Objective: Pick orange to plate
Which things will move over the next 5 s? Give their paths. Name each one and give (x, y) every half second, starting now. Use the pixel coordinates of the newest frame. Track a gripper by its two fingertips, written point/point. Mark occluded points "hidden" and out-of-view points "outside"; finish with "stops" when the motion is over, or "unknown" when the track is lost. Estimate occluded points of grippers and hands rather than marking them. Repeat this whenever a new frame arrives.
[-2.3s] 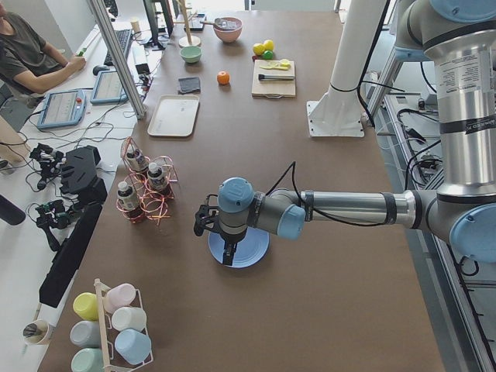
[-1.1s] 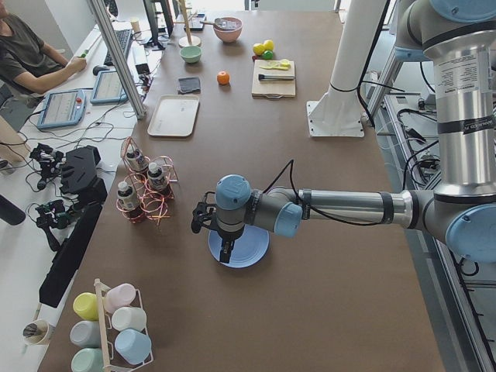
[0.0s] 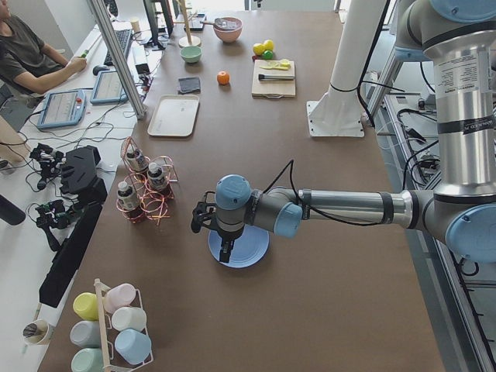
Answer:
blue plate: (239, 244) (239, 244) (239, 244) (239, 243) (238, 241) (237, 235) (232, 209) (227, 184) (236, 154) (246, 124) (250, 114)
robot's left gripper: (226, 257)/(232, 232) (225, 256)/(231, 231) (225, 259)/(231, 234) (219, 270)/(225, 246) (217, 275)/(223, 253) (219, 269)/(222, 262) (221, 258)/(222, 257) (223, 209)/(223, 209) (239, 152)/(239, 152) (252, 130)/(252, 129) (255, 128)/(255, 128)
robot's right gripper: (258, 9)/(254, 3) (258, 9)/(254, 3) (259, 9)/(255, 3) (258, 9)/(254, 3) (258, 9)/(254, 4) (258, 9)/(254, 4) (257, 9)/(253, 4) (247, 10)/(243, 5) (237, 24)/(235, 20) (234, 48)/(232, 42) (229, 69)/(228, 62)

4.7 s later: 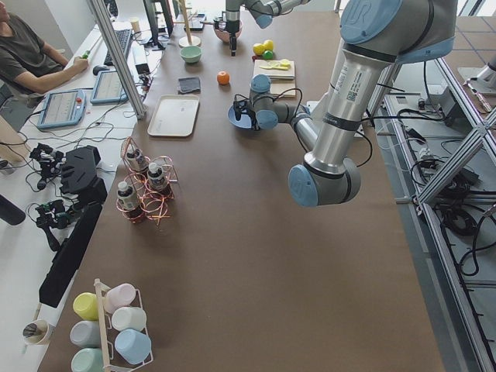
orange: (223, 77) (223, 77) (223, 77) (223, 77) (230, 81) (242, 88) hidden hidden hidden hidden hidden
robot's left gripper: (253, 130)/(253, 129) (255, 128)/(255, 127) (257, 131)/(255, 122) (257, 133)/(254, 118) (257, 132)/(254, 117) (250, 134)/(248, 119) (243, 140)/(242, 124) (242, 140)/(242, 125) (243, 141)/(242, 125) (243, 140)/(242, 125) (238, 138)/(238, 122)
robot's right gripper: (233, 56)/(231, 50) (226, 73)/(225, 66) (221, 81)/(219, 73) (223, 84)/(221, 77) (222, 82)/(221, 75) (241, 95)/(241, 88) (255, 111)/(255, 104) (254, 116)/(254, 109) (253, 117)/(253, 109) (248, 111)/(249, 102) (238, 73)/(239, 66)

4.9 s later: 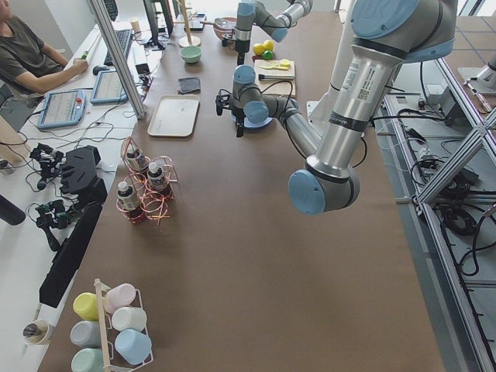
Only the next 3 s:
robot's left gripper: (239, 138)/(238, 122) (228, 154)/(230, 138) (219, 198)/(226, 178) (225, 223)/(231, 201) (226, 232)/(231, 209) stops
robot's right gripper: (239, 77)/(240, 70) (242, 40)/(240, 33) (248, 18)/(244, 12) (249, 10)/(246, 4) stops

